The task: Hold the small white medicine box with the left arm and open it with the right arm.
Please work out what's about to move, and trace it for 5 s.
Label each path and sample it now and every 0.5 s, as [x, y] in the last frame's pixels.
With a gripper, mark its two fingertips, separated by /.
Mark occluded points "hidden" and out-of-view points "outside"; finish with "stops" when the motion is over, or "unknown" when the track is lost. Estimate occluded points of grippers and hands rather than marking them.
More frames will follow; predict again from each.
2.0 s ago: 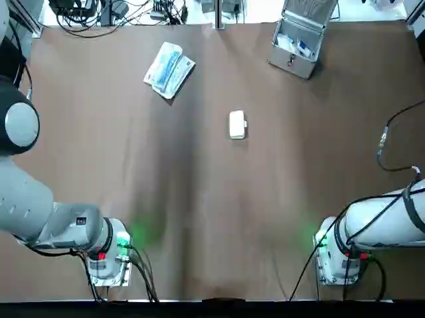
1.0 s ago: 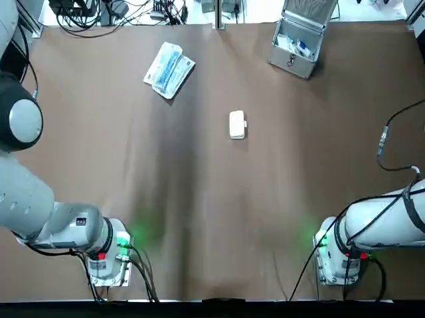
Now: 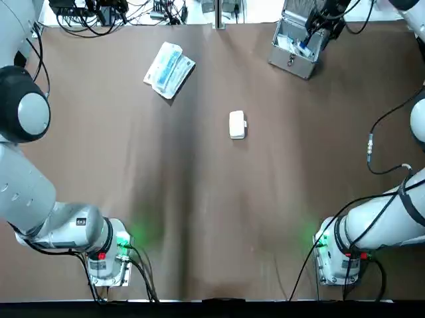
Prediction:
left gripper: [126, 21]/[105, 25] [129, 13]/[109, 17] [140, 7]/[125, 13] [151, 2]/[145, 11] [160, 20]/[153, 30] [169, 37]/[162, 50] [179, 54]/[170, 70] [188, 70]/[179, 88] [197, 77]/[189, 95] [212, 83]/[206, 102] [225, 89]/[220, 110]
right gripper: [305, 44]/[322, 50] [292, 72]/[296, 75] [282, 85]/[284, 85] [269, 94]/[271, 95] [264, 100]/[266, 101] [260, 106]/[262, 107] [256, 112]/[258, 113] [257, 113]/[258, 114] [255, 115]/[257, 115] [253, 119]/[255, 120] [252, 123]/[254, 124]

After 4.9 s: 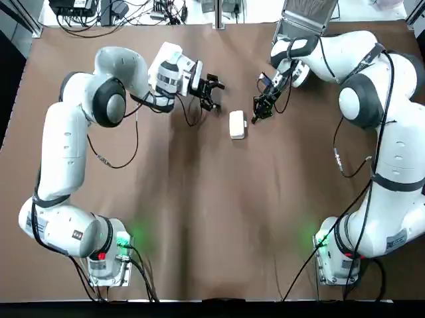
left gripper: [224, 87]/[220, 109] [229, 101]/[224, 122] [232, 108]/[227, 128] [232, 110]/[228, 128] [232, 112]/[229, 128] [232, 113]/[230, 125] stops
right gripper: [252, 123]/[254, 123] [249, 125]/[251, 127] [248, 127]/[250, 127] [248, 127]/[250, 128] [248, 127]/[250, 128] [246, 128]/[248, 129] [245, 129]/[247, 130] [244, 127]/[246, 128] [241, 125]/[243, 125] [237, 122]/[239, 123] [232, 123]/[234, 124]

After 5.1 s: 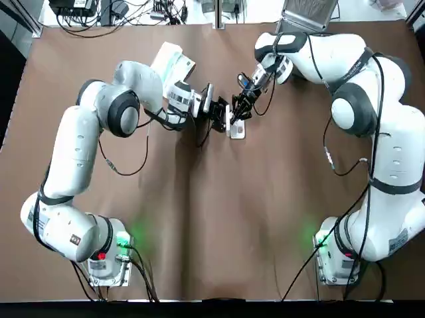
left gripper: [232, 113]/[230, 125] [232, 112]/[230, 125] [232, 109]/[228, 125] [231, 103]/[225, 123] [215, 87]/[210, 106] [199, 70]/[194, 88] [184, 55]/[179, 71] [172, 49]/[169, 60] [163, 46]/[162, 52] [161, 47]/[156, 53] [156, 49]/[146, 55]
right gripper: [230, 123]/[232, 124] [228, 124]/[230, 125] [227, 124]/[229, 125] [227, 124]/[229, 125] [224, 126]/[226, 126] [221, 127]/[223, 128] [218, 129]/[220, 130] [218, 129]/[220, 130] [220, 125]/[222, 126] [231, 108]/[233, 108] [251, 80]/[254, 81]

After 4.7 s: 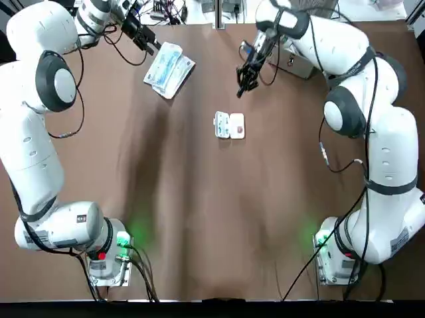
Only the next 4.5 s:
left gripper: [160, 48]/[152, 54] [152, 49]/[141, 55] [142, 50]/[128, 54] [127, 44]/[109, 46] [109, 29]/[89, 30] [90, 14]/[70, 17] [81, 16]/[61, 19] [83, 14]/[63, 17] [92, 11]/[72, 14] [90, 12]/[70, 15]
right gripper: [238, 97]/[240, 97] [263, 65]/[266, 67] [291, 33]/[298, 35] [314, 13]/[332, 12] outside outside outside [359, 1]/[384, 1] [361, 3]/[386, 3] [367, 3]/[395, 2]

